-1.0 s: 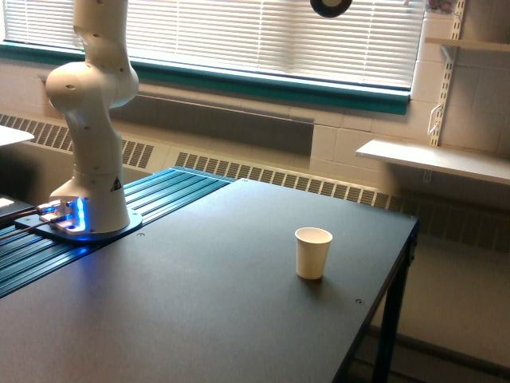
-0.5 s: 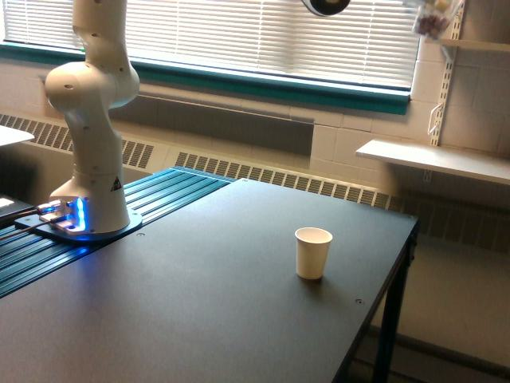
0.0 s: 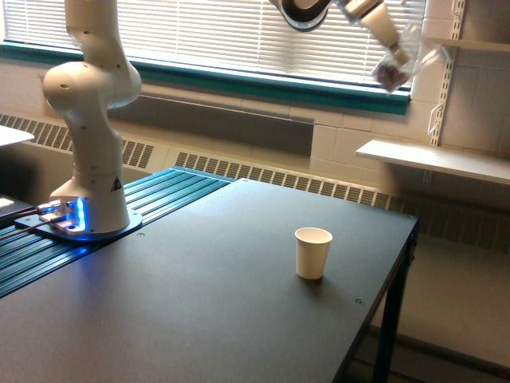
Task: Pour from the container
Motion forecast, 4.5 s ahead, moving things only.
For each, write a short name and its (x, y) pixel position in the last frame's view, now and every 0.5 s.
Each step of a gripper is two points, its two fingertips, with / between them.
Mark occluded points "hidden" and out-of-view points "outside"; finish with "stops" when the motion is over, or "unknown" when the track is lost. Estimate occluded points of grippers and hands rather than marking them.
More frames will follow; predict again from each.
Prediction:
clear plastic cup: (406, 60) (356, 104) (317, 136) (292, 160) (280, 172) (287, 180) (289, 187) stops
small dark red pieces: (390, 77) (337, 117) (299, 144) (278, 168) (267, 178) (277, 188) (294, 206) (303, 210) (304, 217) (307, 228)
gripper: (407, 56)/(407, 56) (356, 106)/(357, 105) (315, 137)/(317, 136) (292, 159)/(294, 158) (277, 172)/(279, 172) (282, 179)/(285, 179) (282, 188)/(284, 187) (291, 187)/(293, 186) (288, 188)/(290, 187) (286, 189)/(288, 188)

